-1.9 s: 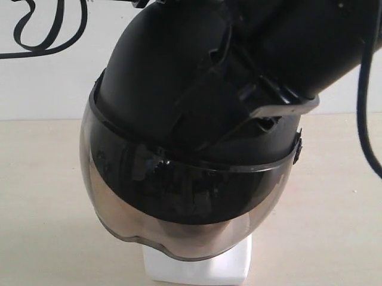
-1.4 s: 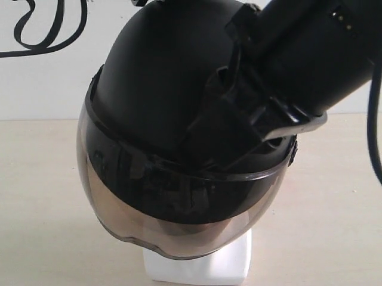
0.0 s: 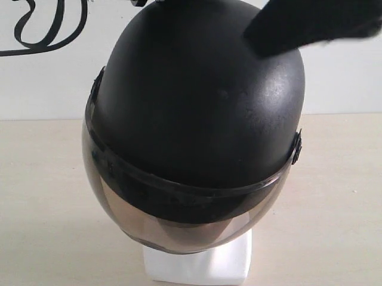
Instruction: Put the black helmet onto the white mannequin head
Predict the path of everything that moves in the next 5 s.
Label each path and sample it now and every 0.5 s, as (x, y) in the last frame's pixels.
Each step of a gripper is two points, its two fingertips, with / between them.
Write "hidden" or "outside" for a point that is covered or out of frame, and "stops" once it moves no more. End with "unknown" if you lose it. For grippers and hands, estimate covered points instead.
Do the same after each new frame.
black helmet with tinted visor: (194, 124) (194, 124) (194, 124) (194, 124) (194, 124) (195, 124) (201, 124) (205, 125) (198, 125) stops
robot's left gripper: outside outside (72, 19)/(73, 19) outside (42, 10)/(43, 10) (54, 33)/(55, 33) (63, 69)/(63, 69) (64, 88)/(65, 88) (9, 32)/(10, 33) outside outside
robot's right gripper: (277, 26)/(277, 26) outside outside outside (344, 67)/(344, 67) (314, 66)/(315, 66) (295, 46)/(295, 46) (285, 43)/(285, 43) outside outside outside

